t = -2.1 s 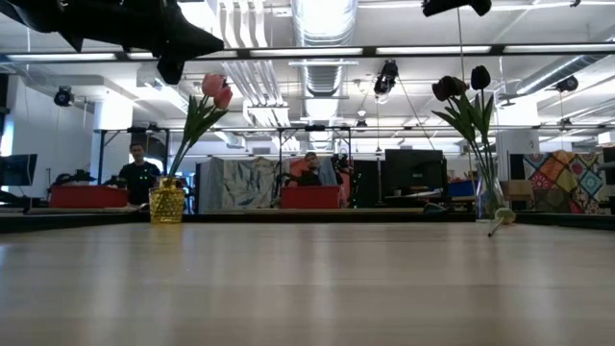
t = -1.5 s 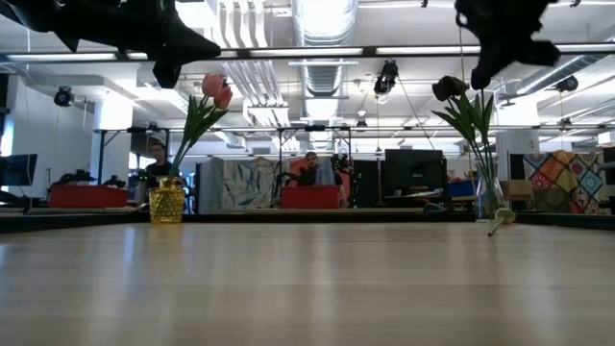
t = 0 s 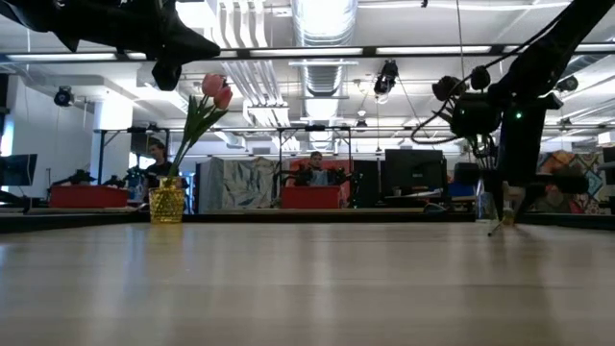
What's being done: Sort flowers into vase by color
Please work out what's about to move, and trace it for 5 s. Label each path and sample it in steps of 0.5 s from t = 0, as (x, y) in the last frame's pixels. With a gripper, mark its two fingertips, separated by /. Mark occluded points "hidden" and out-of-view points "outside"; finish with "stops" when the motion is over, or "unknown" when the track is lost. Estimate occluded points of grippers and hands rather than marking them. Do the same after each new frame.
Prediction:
pink tulip with a bare stem: (501, 220) (456, 171) (411, 121) (339, 47) (290, 20) (289, 21) (289, 21) (289, 20) (258, 28) (216, 43) (180, 57)
robot's left gripper: (219, 51)/(219, 51) (219, 51)/(219, 51) (222, 45)/(222, 45) (238, 15)/(238, 15) outside outside outside outside outside (194, 31)/(194, 31) (165, 54)/(165, 54)
robot's right gripper: (498, 216)/(508, 217) (480, 209)/(480, 209) (387, 104)/(387, 104) (318, 8)/(318, 8) outside outside outside outside outside outside outside

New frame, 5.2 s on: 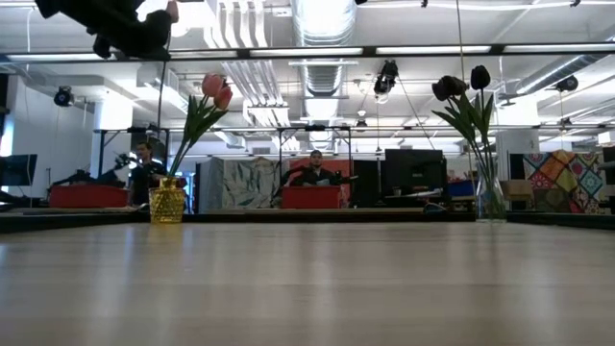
pink tulip with a bare stem: (165, 63) (172, 77) (173, 97) (173, 110) (179, 128) stops
robot's left gripper: (169, 58)/(169, 58) (176, 59)/(176, 59) (181, 83)/(181, 83) (178, 98)/(178, 98) (182, 92)/(186, 91) (178, 67)/(181, 63) (208, 32)/(208, 32) (238, 26)/(238, 26) (230, 45)/(230, 45) (198, 86)/(198, 86) (167, 114)/(167, 114)
robot's right gripper: outside outside outside outside outside outside outside (415, 25)/(415, 25) (453, 53)/(453, 53) (476, 84)/(476, 84) (476, 97)/(476, 97)

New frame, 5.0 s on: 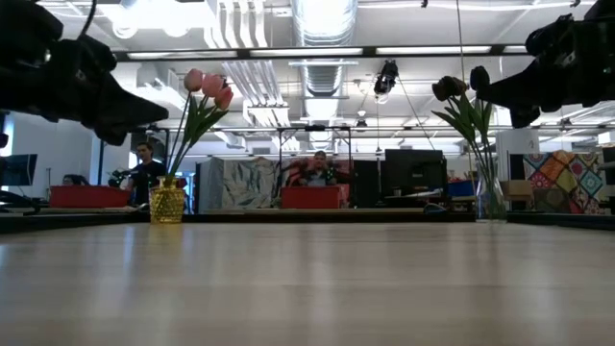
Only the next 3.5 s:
robot's left gripper: (167, 114)/(167, 114) (159, 104)/(159, 104) (161, 121)/(161, 121) (163, 129)/(163, 129) (163, 134)/(163, 134) stops
robot's right gripper: (476, 97)/(476, 97) (472, 103)/(472, 103) (470, 114)/(470, 114) stops

